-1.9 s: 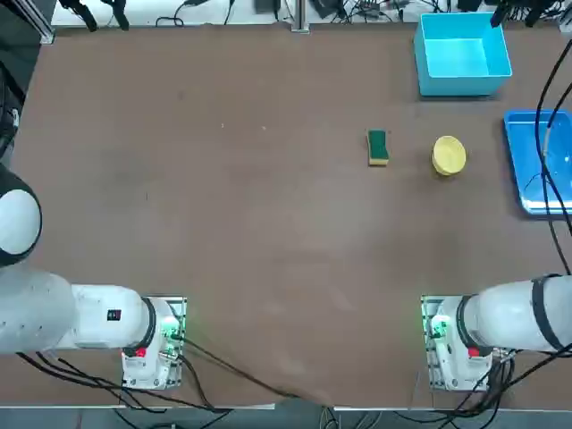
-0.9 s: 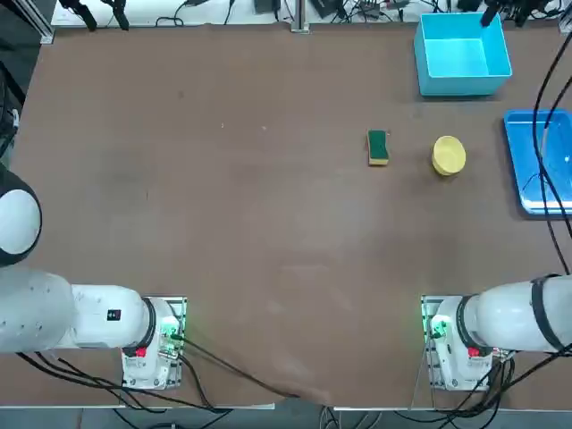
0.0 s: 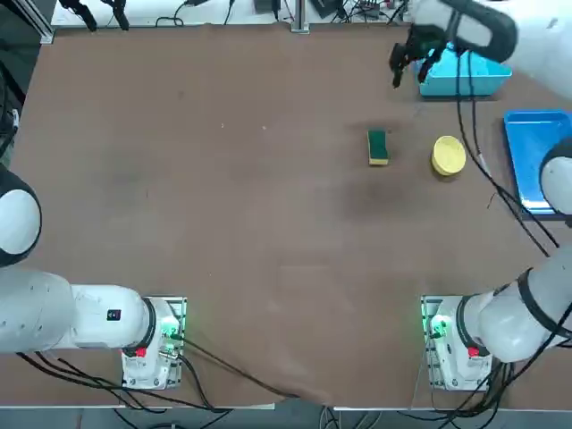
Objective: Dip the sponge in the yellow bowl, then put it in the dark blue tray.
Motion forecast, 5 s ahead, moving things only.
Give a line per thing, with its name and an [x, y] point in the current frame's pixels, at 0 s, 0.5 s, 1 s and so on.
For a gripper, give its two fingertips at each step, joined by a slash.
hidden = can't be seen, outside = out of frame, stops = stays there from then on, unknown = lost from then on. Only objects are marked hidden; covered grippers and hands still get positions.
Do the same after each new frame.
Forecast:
green and yellow sponge: [378, 147] [378, 147] [378, 147] [378, 147] [378, 147] [378, 147] [378, 149] [380, 148] [399, 135] [438, 129] [454, 142]
right gripper: [396, 87]/[421, 82] [375, 114]/[399, 110] [369, 133]/[391, 131] [369, 142]/[390, 139] [368, 147]/[389, 145] [368, 151]/[388, 148] [367, 155]/[388, 152] [370, 154]/[389, 151] [390, 140]/[408, 138] [427, 135]/[446, 133] [442, 148]/[462, 147]

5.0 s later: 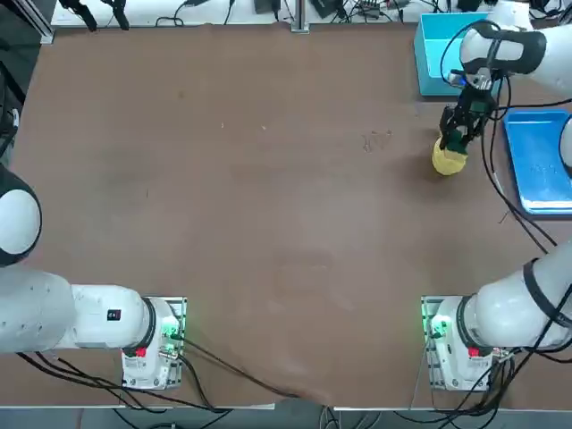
green and yellow sponge: [454, 142] [452, 154] [455, 159] [454, 157] [453, 154] [452, 156] [451, 157] [450, 157] [454, 150] [458, 145] [459, 145]
right gripper: [442, 148]/[462, 147] [440, 160]/[459, 157] [444, 163]/[463, 161] [442, 162]/[462, 160] [441, 159]/[461, 156] [440, 161]/[460, 158] [439, 163]/[459, 161] [439, 163]/[459, 161] [441, 157]/[462, 153] [444, 154]/[465, 149] [445, 154]/[466, 148]

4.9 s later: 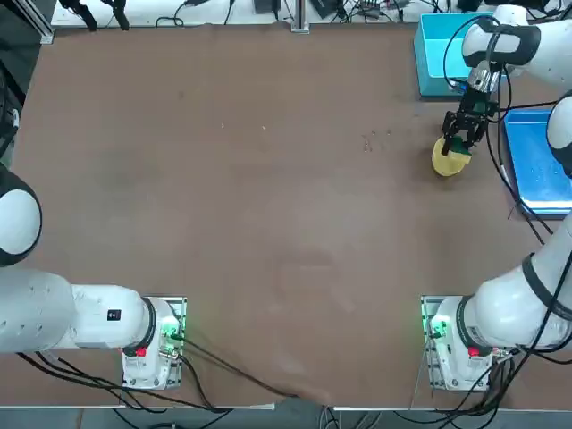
green and yellow sponge: [459, 145] [460, 145] [489, 139] [527, 141] [565, 143] [560, 150] [552, 156] stops
right gripper: [444, 154]/[466, 148] [446, 154]/[467, 148] [476, 147]/[497, 143] [515, 150]/[534, 145] [553, 153]/[570, 147] [547, 159]/[568, 154] [540, 164]/[561, 161] [549, 135]/[566, 134] [558, 106]/[570, 108] [547, 47]/[570, 49] [514, 11]/[548, 13]

